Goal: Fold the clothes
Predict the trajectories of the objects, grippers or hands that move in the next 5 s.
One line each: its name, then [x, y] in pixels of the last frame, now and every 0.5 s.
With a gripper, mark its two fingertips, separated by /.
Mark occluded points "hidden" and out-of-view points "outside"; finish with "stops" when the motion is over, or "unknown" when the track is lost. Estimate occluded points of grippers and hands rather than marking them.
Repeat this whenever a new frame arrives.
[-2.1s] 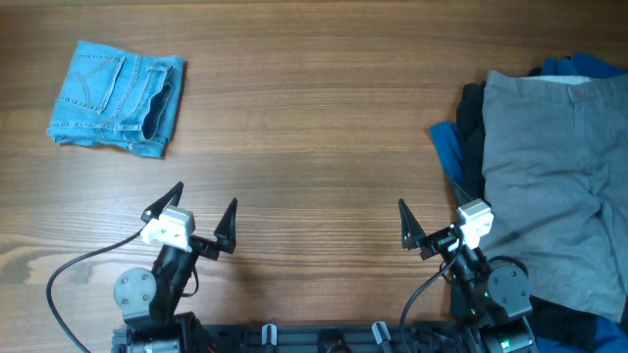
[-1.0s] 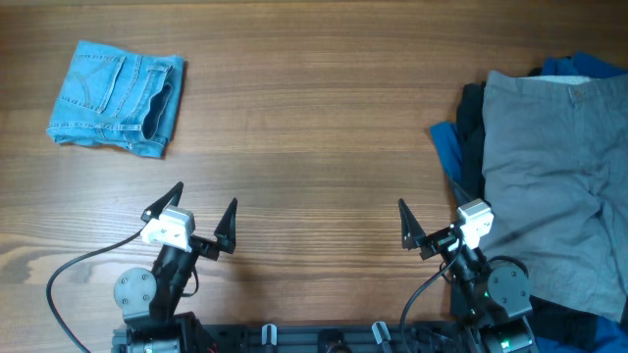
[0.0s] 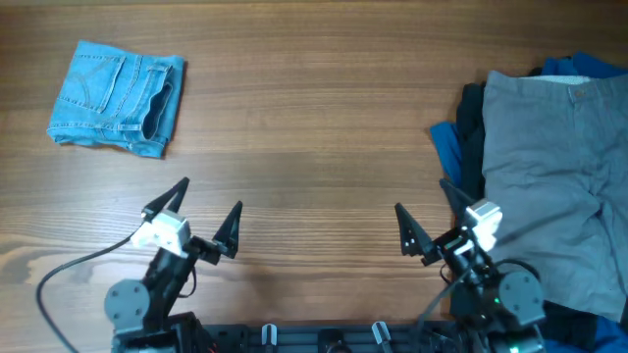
gray shorts: [561, 188] [561, 188] [561, 188] [561, 188] [551, 181] [524, 164] [407, 169] [381, 178] [381, 178] [332, 151] [270, 129]
robot's left gripper: [187, 179]/[237, 201] [179, 166]/[226, 173] [187, 160]/[227, 151] [187, 161]/[227, 152] [187, 161]/[227, 152] [182, 150]/[223, 143] [112, 129]/[171, 119] [200, 116]/[233, 120] [316, 146]/[316, 146] [194, 104]/[195, 103] [172, 94]/[188, 87]
robot's right gripper: [398, 205]/[441, 180] [387, 166]/[434, 156] [440, 84]/[485, 88] [475, 113]/[498, 126] [494, 116]/[500, 119] [538, 54]/[539, 54] [249, 193]/[267, 169] [397, 87]/[435, 88] [422, 94]/[457, 102] [418, 107]/[449, 115] [384, 143]/[407, 148]

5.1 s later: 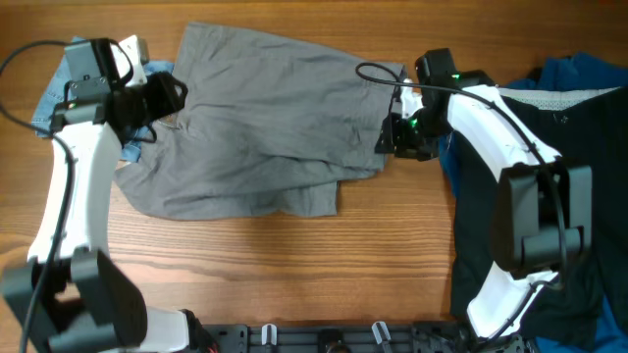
gray shorts: [257, 125] [258, 125] [260, 125] [288, 143] [314, 148] [325, 150] [324, 150] [323, 150] [321, 148] [319, 142] [323, 146]
robot's left gripper: [168, 99]/[186, 91] [168, 142]/[192, 134] [159, 139]/[190, 130] [151, 156]/[186, 145] [150, 150]/[187, 139] [221, 142]/[226, 141] [204, 197]/[218, 192] [212, 255]/[235, 243] [225, 259]/[225, 259] [165, 223]/[171, 217] [223, 268]/[251, 249]
robot's right gripper: [375, 151]/[393, 155] [328, 201]/[360, 191] [324, 214]/[336, 210] [402, 236]/[403, 236] [461, 225]/[462, 225] [466, 216]/[467, 216] [448, 200]/[449, 201] [448, 201]/[449, 202] [450, 197]/[451, 198] [480, 162]/[480, 162] [480, 160]/[481, 160]

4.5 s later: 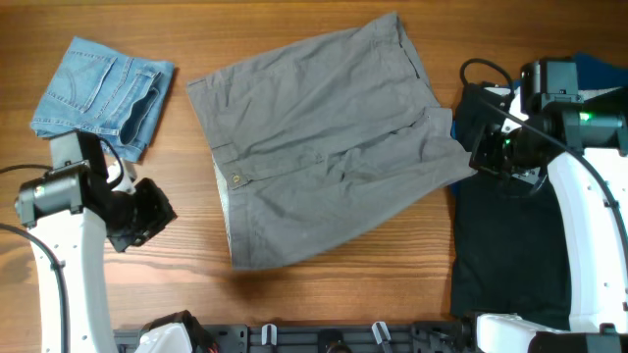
robot's left gripper: [165, 224]/[174, 216] [224, 269]/[252, 250] [245, 266]/[246, 265] [225, 256]/[226, 256] [219, 255]/[219, 255] [215, 245]/[215, 244] [177, 219]/[177, 219] [182, 187]/[182, 186] [180, 162]/[185, 159] [156, 191]/[197, 170] [156, 153]/[200, 135]
robot's right gripper: [480, 163]/[480, 163] [480, 160]/[481, 160] [480, 157]/[482, 158] [446, 204]/[467, 213] [428, 237]/[442, 247] [440, 226]/[440, 227] [470, 170]/[470, 170] [435, 80]/[436, 80] [396, 63]/[408, 66] [430, 135]/[454, 149] [441, 179]/[453, 186]

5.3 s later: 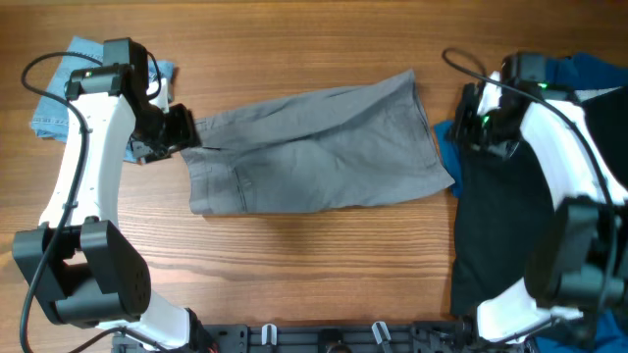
gray shorts: [321, 152] [321, 153] [322, 151] [322, 151] [317, 152] [294, 155] [290, 155] [290, 155] [296, 158] [299, 161] [301, 162]
robot's left gripper: [176, 154]/[198, 146] [222, 154]/[228, 153] [240, 139]/[256, 134] [202, 180]/[235, 164] [202, 196]/[226, 184] [185, 202]/[186, 201] [185, 202]/[186, 201] [184, 202]/[186, 201] [186, 201]/[187, 201] [173, 195]/[188, 184] [184, 178]/[186, 177]
robot's right gripper: [445, 132]/[460, 139] [359, 130]/[359, 130] [375, 94]/[375, 94] [417, 157]/[428, 160] [414, 153]/[435, 159] [406, 185]/[426, 191] [407, 192]/[411, 193] [397, 179]/[409, 184] [420, 196]/[420, 196] [446, 191]/[460, 196] [399, 161]/[399, 161]

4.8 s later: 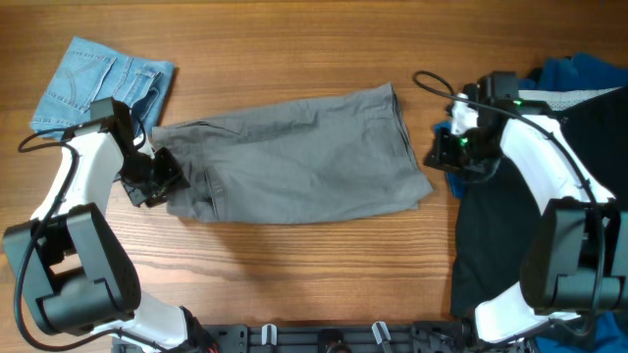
gray shorts: [294, 161] [312, 165] [318, 167] [324, 168] [328, 177] [328, 177] [321, 180] [315, 183] [311, 186] stops
robot's left gripper: [174, 196]/[188, 185] [176, 173]/[196, 162] [207, 146]/[208, 146] [218, 158]/[227, 156] [182, 159]/[224, 149] [192, 178]/[227, 166] [241, 168]/[241, 168] [193, 122]/[194, 122] [299, 142]/[302, 143] [265, 135]/[318, 139] [276, 180]/[279, 180]
robot's right gripper: [423, 161]/[429, 163] [404, 197]/[405, 197] [403, 114]/[403, 114] [410, 124]/[410, 124] [423, 152]/[424, 152] [401, 176]/[403, 176] [400, 177]/[400, 177] [401, 176]/[401, 176] [414, 174]/[414, 174] [407, 157]/[417, 159] [352, 153]/[370, 154]

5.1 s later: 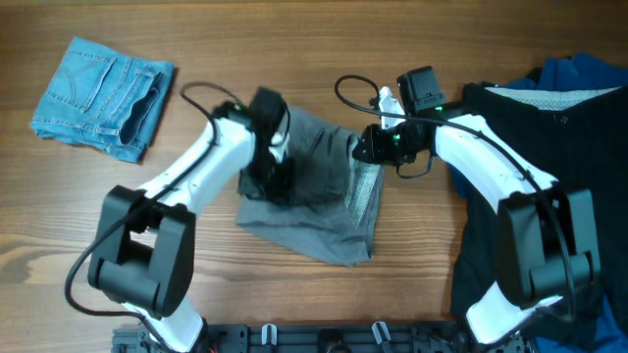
gray shorts: [313, 188] [333, 182] [331, 182] [331, 182] [331, 187] [333, 199] [338, 210] [348, 217] stops
robot's left gripper: [281, 199]/[286, 199] [273, 227]/[289, 226] [275, 192]/[294, 192] [243, 169]/[270, 165] [242, 167]/[270, 163] [240, 167]/[271, 163] [262, 175]/[275, 172] [301, 194]/[314, 192] [297, 191]/[315, 189] [287, 190]/[315, 187] [310, 206]/[311, 206]
robot's right gripper: [355, 154]/[361, 155] [401, 146]/[411, 152] [355, 199]/[378, 199] [354, 211]/[371, 212] [357, 219]/[372, 221] [347, 219]/[352, 219] [372, 242]/[372, 242] [382, 249]/[392, 250] [396, 163]/[413, 166] [401, 177]/[404, 178] [429, 142]/[440, 146]

